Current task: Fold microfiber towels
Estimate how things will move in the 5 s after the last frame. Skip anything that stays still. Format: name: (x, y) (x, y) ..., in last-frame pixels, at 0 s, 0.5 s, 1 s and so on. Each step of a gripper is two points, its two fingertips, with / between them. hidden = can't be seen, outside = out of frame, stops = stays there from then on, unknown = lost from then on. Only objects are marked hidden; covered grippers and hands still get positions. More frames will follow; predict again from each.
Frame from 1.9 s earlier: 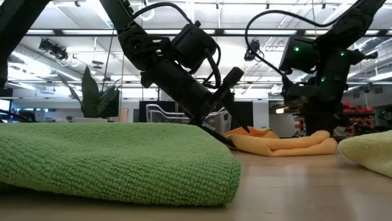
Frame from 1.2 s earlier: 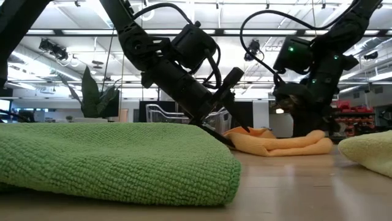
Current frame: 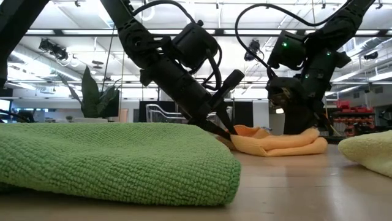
orange microfiber towel: (273, 142) (273, 141) (273, 140) (255, 125) (240, 103) (226, 77) (213, 92) (213, 100) (214, 107) (209, 113) (209, 108)
robot's left gripper: (232, 157)/(233, 156) (247, 140)/(247, 139) (250, 127)/(251, 127) (245, 99)/(245, 98) (242, 69)/(242, 69) (229, 52)/(230, 52) (215, 66)/(215, 66) (219, 70)/(219, 69) (220, 92)/(220, 92) (198, 103)/(198, 103) (210, 93)/(210, 93)
robot's right gripper: (286, 143)/(286, 143) (287, 142)/(288, 143) (297, 128)/(298, 129) (290, 118)/(290, 119) (284, 116)/(285, 116) (284, 116)/(284, 116) (278, 112)/(279, 113) stops

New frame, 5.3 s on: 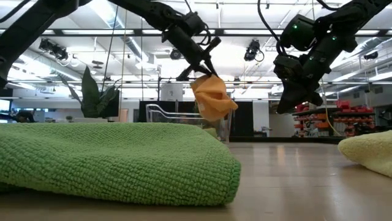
orange microfiber towel: (213, 98) (214, 89) (203, 88) (198, 88) (201, 91) (203, 98) (206, 104) (202, 113) (187, 120) (187, 124) (187, 125)
robot's left gripper: (219, 78)/(220, 78) (217, 68)/(217, 67) (199, 69)/(200, 69) (201, 67)/(201, 67) (203, 66)/(204, 66) (195, 72)/(196, 72) (209, 74)/(210, 73) (199, 93)/(200, 93) (179, 110)/(179, 110) (175, 114)/(179, 113) (164, 111)/(172, 109)
robot's right gripper: (278, 113)/(279, 113) (278, 113)/(279, 113) (266, 104)/(266, 104) (247, 76)/(247, 77) (246, 76)/(246, 76) (248, 81)/(248, 81) (249, 84)/(249, 84) (251, 87)/(252, 87) (253, 89)/(253, 89) (253, 89)/(253, 89) (259, 95)/(259, 96)

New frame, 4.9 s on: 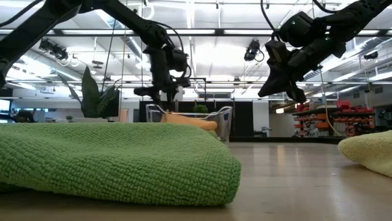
robot's left gripper: (163, 113)/(172, 112) (178, 89)/(187, 86) (175, 103)/(180, 102) (167, 120)/(167, 120) (168, 119)/(168, 119) (164, 75)/(166, 75) (174, 34)/(175, 34) outside (95, 9)/(98, 8) outside outside
robot's right gripper: (259, 95)/(259, 96) (259, 96)/(259, 96) (258, 95)/(258, 95) (259, 97)/(260, 97) (262, 99)/(262, 100) (263, 100)/(263, 100) (263, 96)/(263, 96) (265, 92)/(265, 93) (266, 88)/(266, 89) (271, 84)/(271, 85) (282, 76)/(282, 77)

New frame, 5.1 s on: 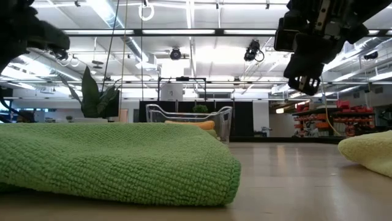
green microfiber towel: (113, 163) (113, 163) (113, 163) (113, 163) (113, 163) (113, 163) (113, 163) (116, 163) (120, 165) (131, 160) (147, 152)
robot's left gripper: outside outside outside outside (4, 112)/(5, 112) (27, 110)/(29, 110) (35, 108)/(37, 107) (34, 107)/(35, 106) (32, 106)/(34, 106) (36, 106)/(38, 105) (67, 101)/(68, 101)
robot's right gripper: (286, 75)/(286, 75) (269, 77)/(269, 77) (218, 77)/(218, 77) (189, 86)/(189, 87) (189, 99)/(189, 103) (211, 108)/(217, 122) (206, 98)/(212, 115) (197, 124)/(203, 138) (200, 128)/(205, 141) (219, 142)/(220, 142) (247, 125)/(247, 126)

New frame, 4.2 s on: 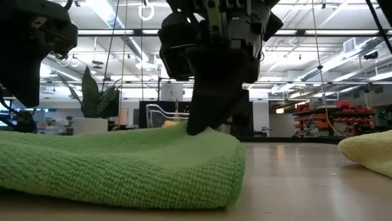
green microfiber towel: (121, 165) (138, 157) (154, 149) (170, 141) (172, 141) (173, 141) (172, 141) (171, 141) (171, 141) (171, 141) (180, 140)
robot's left gripper: (33, 106)/(33, 106) (54, 102)/(56, 101) (66, 102)/(68, 102) (74, 105)/(78, 102) (77, 143)/(87, 135) (97, 139)/(111, 128) (75, 132)/(87, 127) (74, 133)/(87, 127) (76, 148)/(88, 142) (81, 151)/(91, 147) (124, 138)/(125, 138)
robot's right gripper: (201, 125)/(203, 130) (245, 141)/(245, 142) (250, 110)/(250, 110) (264, 104)/(264, 104) (261, 106)/(261, 106) (258, 106)/(258, 106) (255, 106)/(255, 106) (253, 105)/(253, 105) stops

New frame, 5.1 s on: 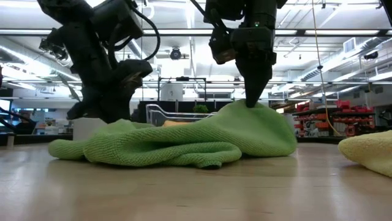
green microfiber towel: (181, 139) (192, 117) (204, 94) (214, 76) (219, 77) (214, 83) (203, 92) (203, 100) (207, 109) (203, 118) (196, 126)
robot's left gripper: (129, 136)/(129, 136) (146, 93)/(147, 92) (157, 32)/(157, 31) (159, 17)/(159, 17) (161, 20)/(161, 20) (145, 35)/(145, 35) (131, 48)/(131, 48) (112, 70)/(112, 69) (99, 58)/(100, 58) (87, 99)/(87, 98) (106, 106)/(106, 105)
robot's right gripper: (252, 106)/(252, 106) (256, 84)/(256, 84) (275, 57)/(275, 57) (281, 37)/(281, 37) (285, 26)/(285, 26) (272, 42)/(272, 42) (268, 40)/(268, 40) (282, 62)/(282, 62) (316, 86)/(316, 86) (313, 93)/(313, 93) (279, 106)/(279, 106)

